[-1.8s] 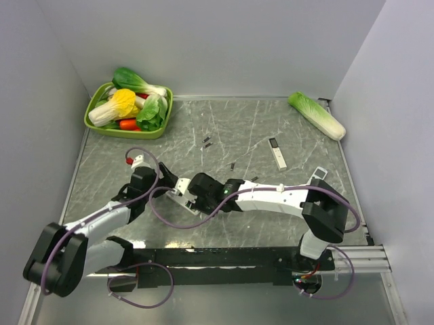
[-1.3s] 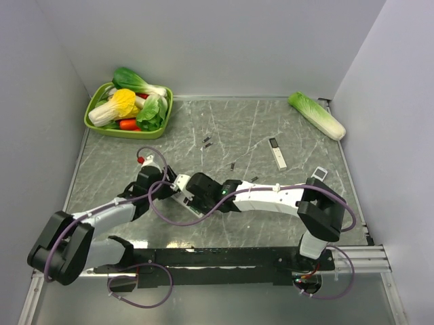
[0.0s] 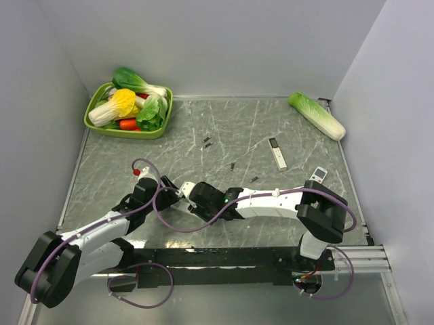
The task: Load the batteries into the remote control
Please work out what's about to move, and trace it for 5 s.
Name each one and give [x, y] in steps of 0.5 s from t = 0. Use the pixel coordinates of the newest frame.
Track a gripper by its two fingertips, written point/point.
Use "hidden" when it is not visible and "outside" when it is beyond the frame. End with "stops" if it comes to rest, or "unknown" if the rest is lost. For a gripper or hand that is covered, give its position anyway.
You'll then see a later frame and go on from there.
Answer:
robot's left gripper: [172, 199]/[184, 192] [171, 201]/[184, 193] [169, 201]/[183, 194] [174, 200]/[184, 194] [173, 203]/[184, 197] [173, 204]/[184, 198] [174, 204]/[185, 197] [174, 203]/[185, 197] [174, 203]/[185, 197] [174, 202]/[185, 196] [186, 202]/[200, 199]
robot's right gripper: [204, 218]/[207, 213] [204, 217]/[207, 212] [204, 218]/[206, 213] [204, 217]/[207, 212] [206, 218]/[209, 213] [207, 217]/[210, 212] [207, 217]/[210, 211] [209, 218]/[212, 211] [209, 221]/[213, 210] [207, 218]/[212, 206] [217, 213]/[226, 208]

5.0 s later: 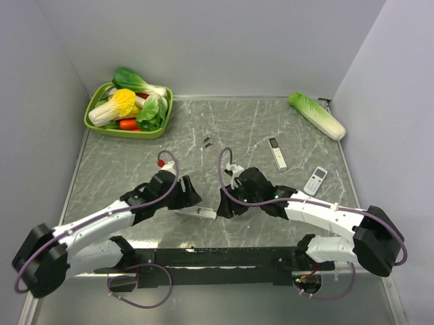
robot's left gripper: [186, 202]/[200, 199] [195, 207]/[206, 208] [196, 210]/[206, 211] [198, 210]/[204, 211] [198, 210]/[203, 211] [198, 211]/[203, 211] [198, 211]/[203, 211] [198, 210]/[202, 211] [198, 210]/[202, 211] [198, 210]/[202, 211] [196, 208]/[205, 209]
robot's right gripper: [217, 213]/[226, 208] [215, 216]/[220, 217] [214, 214]/[218, 216] [214, 215]/[216, 216] [214, 215]/[216, 216] [215, 215]/[215, 215] [215, 214]/[215, 214] [215, 212]/[216, 213] [214, 215]/[214, 215] [213, 215]/[216, 216] [215, 213]/[220, 214]

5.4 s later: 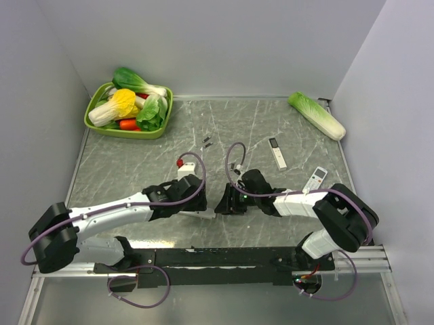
robot's left gripper: [189, 201]/[205, 202] [179, 204]/[202, 203] [177, 206]/[200, 206] [175, 205]/[199, 207] [176, 207]/[199, 209] [178, 206]/[201, 209] [180, 206]/[199, 209] [181, 207]/[199, 209] [185, 207]/[196, 209] [186, 206]/[199, 208] [158, 178]/[181, 172]
robot's right gripper: [215, 210]/[221, 212] [212, 208]/[220, 209] [213, 210]/[221, 211] [213, 211]/[221, 211] [212, 210]/[220, 211] [211, 211]/[219, 212] [213, 213]/[218, 213] [213, 214]/[214, 214] [212, 214]/[212, 214] [211, 214]/[213, 214] [234, 179]/[254, 176]

